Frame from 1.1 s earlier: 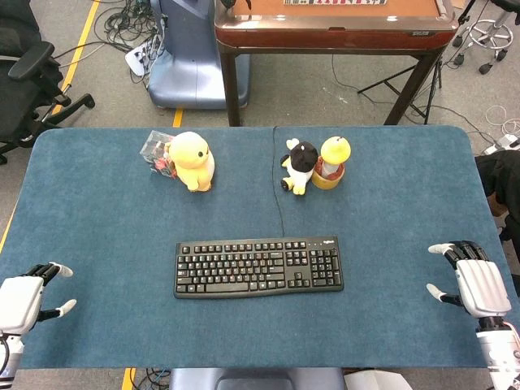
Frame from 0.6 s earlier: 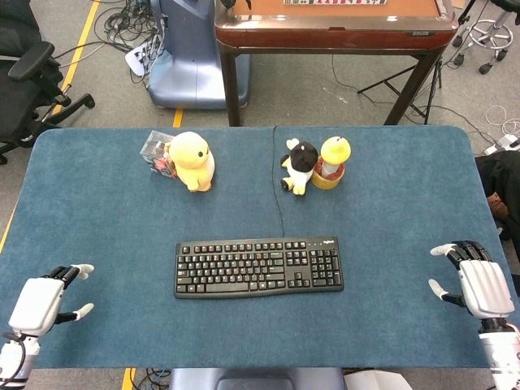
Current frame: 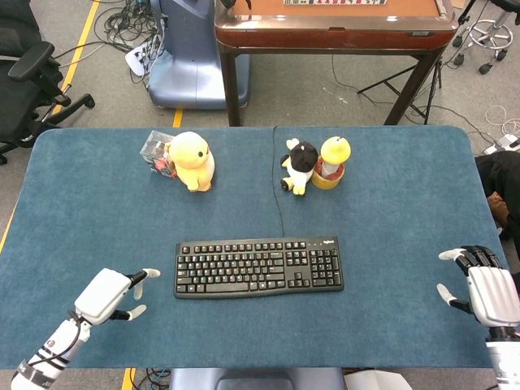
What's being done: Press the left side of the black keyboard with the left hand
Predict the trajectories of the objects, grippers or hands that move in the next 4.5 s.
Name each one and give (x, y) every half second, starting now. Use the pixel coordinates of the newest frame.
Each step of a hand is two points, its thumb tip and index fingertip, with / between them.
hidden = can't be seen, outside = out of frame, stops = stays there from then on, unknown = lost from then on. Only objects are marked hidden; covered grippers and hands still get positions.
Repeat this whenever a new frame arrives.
left hand: (145, 307)/(159, 274) (160, 291)/(180, 258) (174, 287)/(197, 256) (185, 284)/(208, 257) (188, 278)/(208, 257) (193, 274)/(210, 254) (195, 270)/(212, 250) (191, 268)/(207, 248) (190, 270)/(205, 249) (175, 269)/(193, 245)

